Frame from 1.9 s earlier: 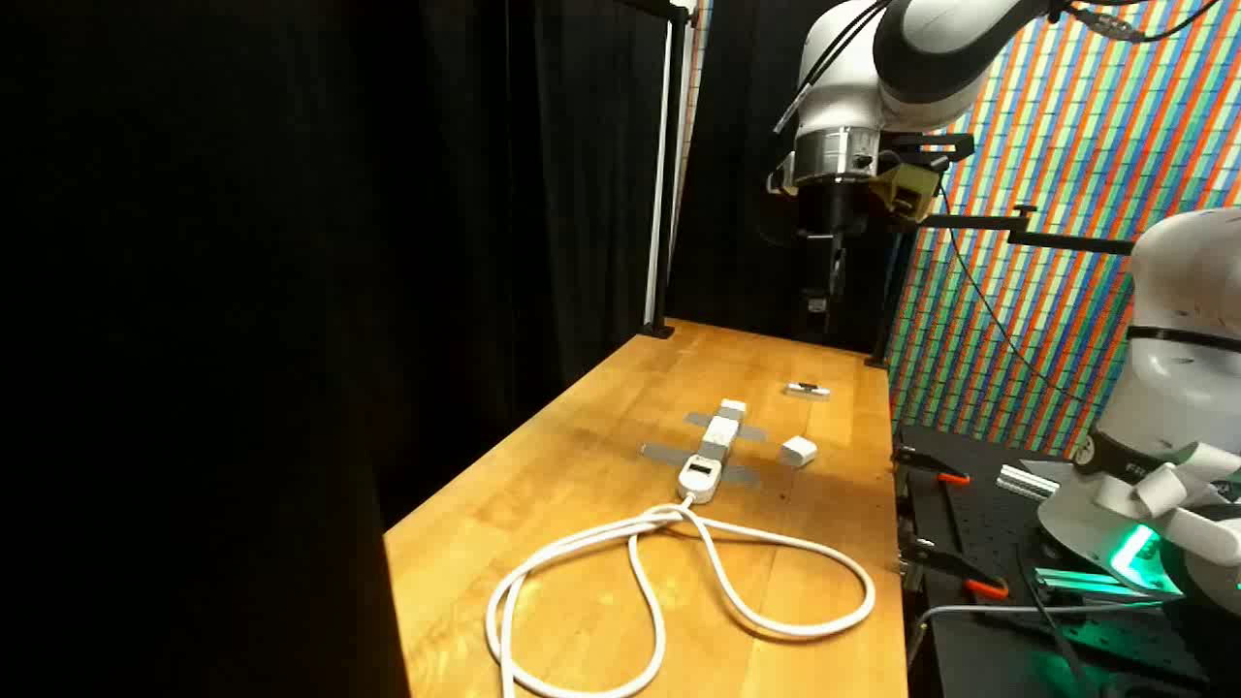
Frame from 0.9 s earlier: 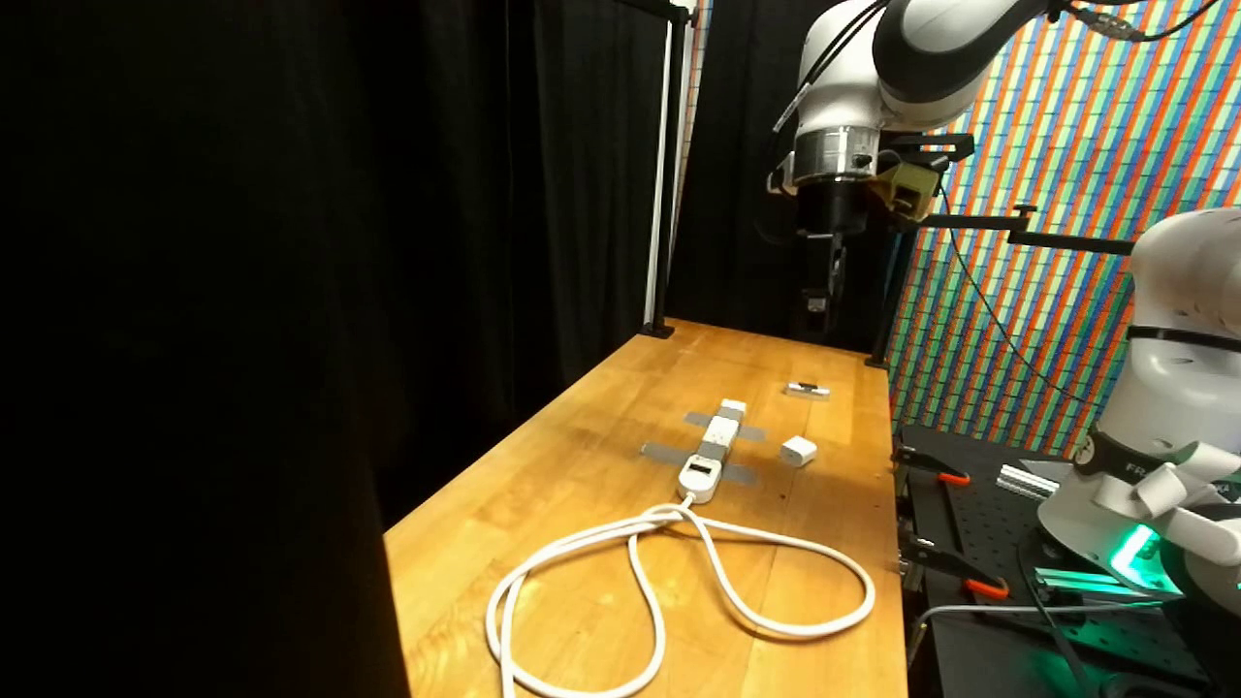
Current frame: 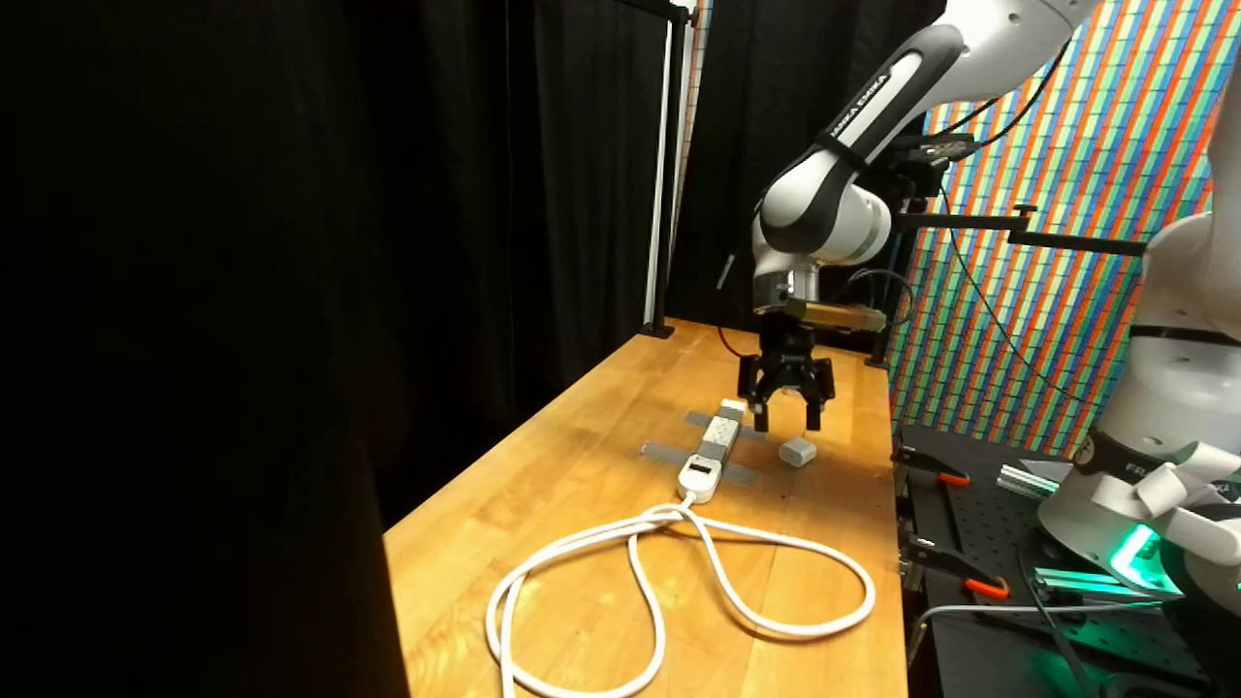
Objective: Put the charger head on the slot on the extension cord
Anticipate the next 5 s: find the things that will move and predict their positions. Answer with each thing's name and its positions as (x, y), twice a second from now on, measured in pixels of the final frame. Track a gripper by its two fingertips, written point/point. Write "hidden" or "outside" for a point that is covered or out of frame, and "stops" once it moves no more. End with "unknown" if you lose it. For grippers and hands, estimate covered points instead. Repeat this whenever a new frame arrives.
white charger head: (799, 452) (799, 452) (798, 453) (797, 453) (796, 454) (790, 451) (787, 449) (785, 448) (769, 432) (742, 403) (715, 374)
gripper: (813, 429)/(766, 432) (792, 462)/(737, 453) (799, 468)/(742, 455) (802, 460)/(747, 446) (810, 455)/(757, 439) (809, 453)/(762, 439) (799, 456)/(772, 448) (798, 460)/(770, 452) (792, 434)/(763, 424) (758, 378)/(730, 364) (730, 379)/(703, 364)

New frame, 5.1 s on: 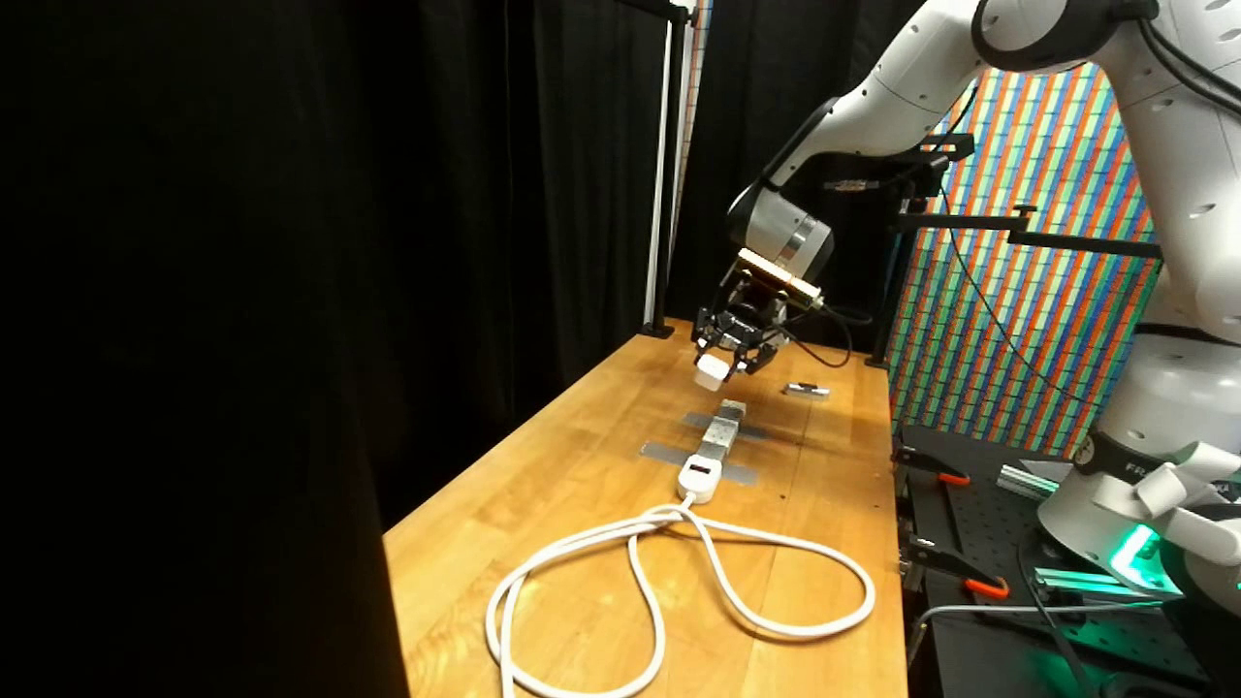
white charger head: (712, 370) (722, 404) (718, 419) (712, 395) (718, 376) (750, 420) (772, 449) stops
gripper: (730, 380)/(703, 365) (741, 404)/(714, 391) (734, 436)/(709, 424) (719, 413)/(696, 400) (729, 373)/(705, 359) (768, 433)/(740, 424) (792, 465)/(763, 459) (794, 466)/(760, 458) (801, 456)/(748, 448) stops

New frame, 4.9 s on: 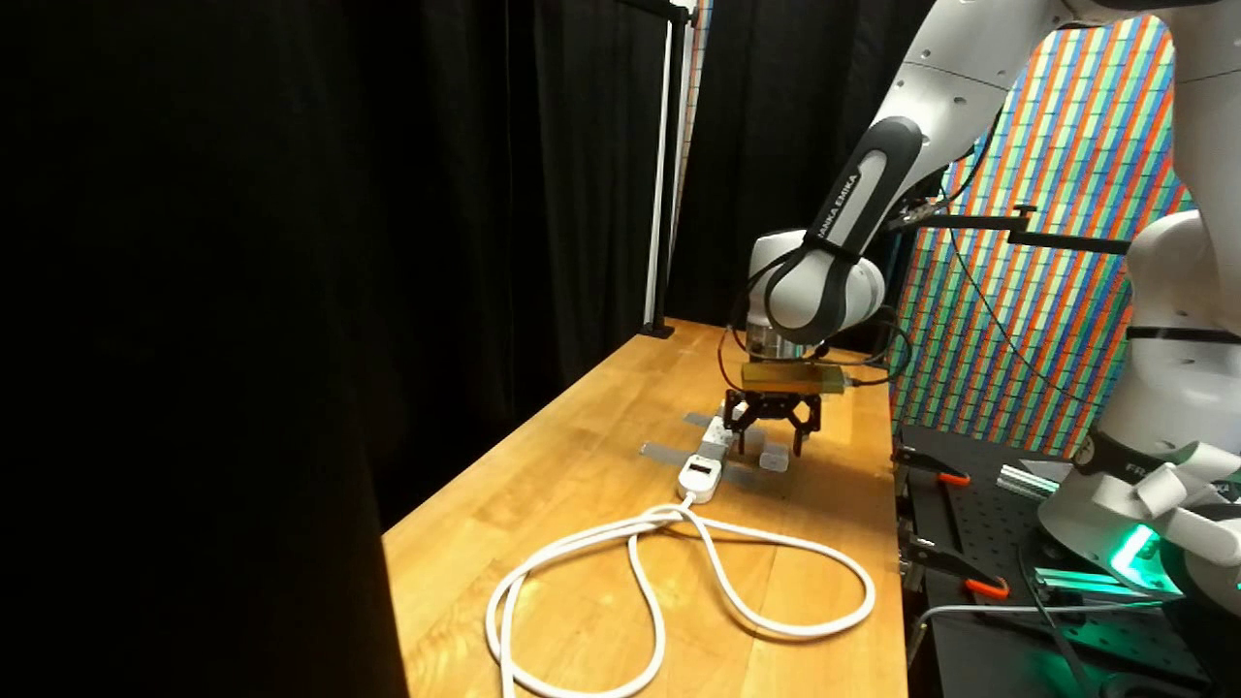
white charger head: (776, 458) (772, 458) (772, 458) (768, 456) (763, 413) (750, 370) (732, 394) (729, 421) (724, 416) stops
gripper: (794, 453)/(743, 452) (794, 463)/(747, 462) (792, 468)/(750, 467) (781, 466)/(753, 464) (777, 430)/(749, 423) (759, 366)/(731, 355) (733, 387)/(706, 374) (754, 437)/(726, 427) (740, 427)/(713, 417) (746, 404)/(719, 393) (748, 417)/(721, 407)

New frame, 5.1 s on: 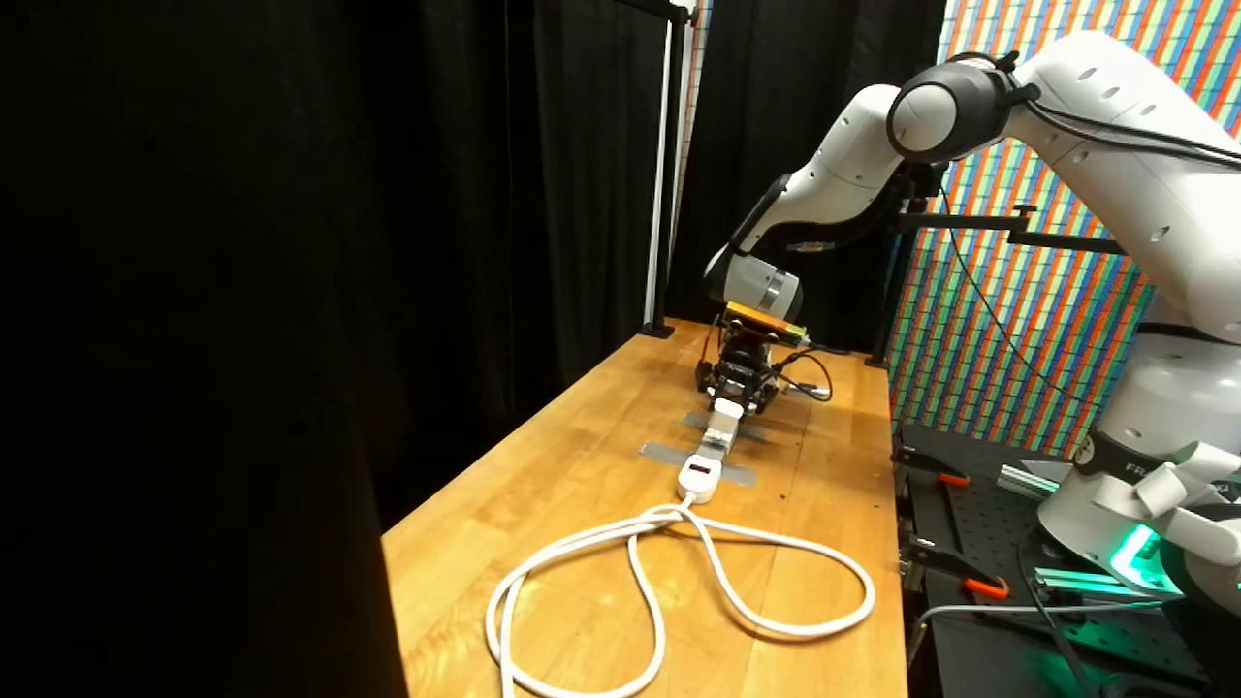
gripper: (745, 421)/(718, 411) (737, 423)/(710, 414) (738, 422)/(711, 414) (741, 423)/(714, 416) (740, 426)/(713, 418) (742, 426)/(710, 418) (750, 423)/(699, 409) (739, 382)/(689, 368) (749, 360)/(699, 351) (738, 384)/(709, 384) (702, 375)/(701, 375)

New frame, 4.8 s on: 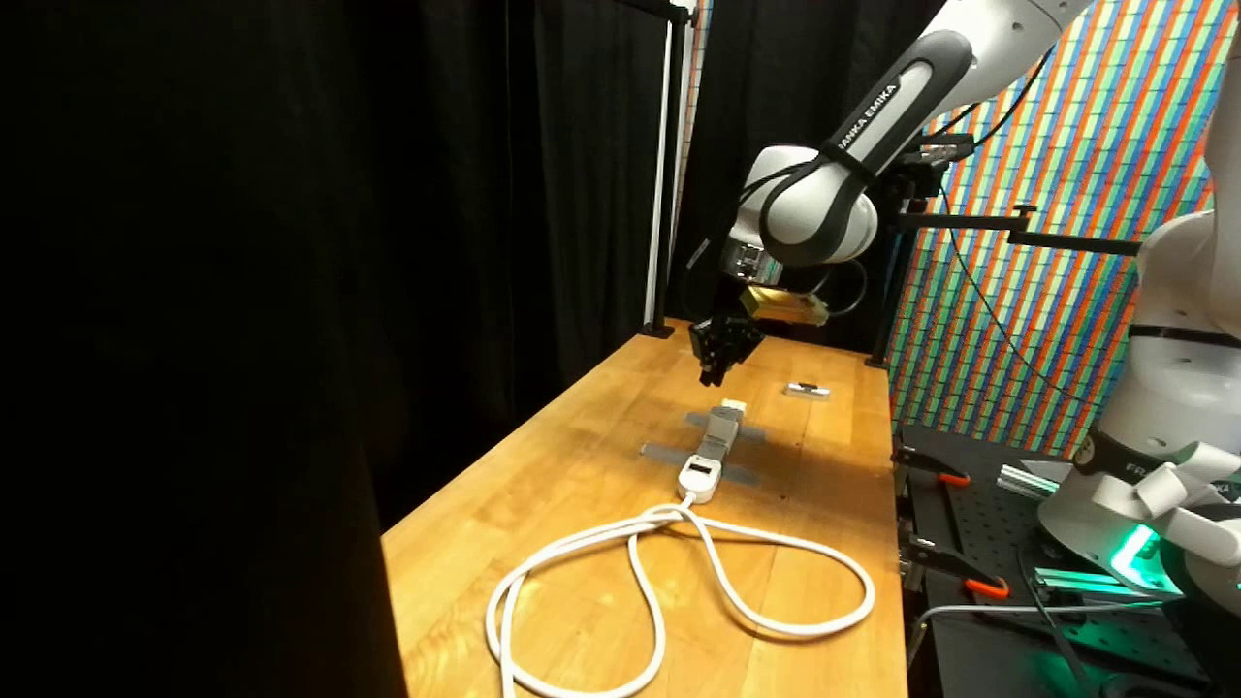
gripper: (715, 384)/(704, 384) (708, 378)/(708, 378) (723, 404)/(722, 404) (728, 409)/(727, 409) (728, 407)/(727, 407) (724, 408)/(724, 408) stops

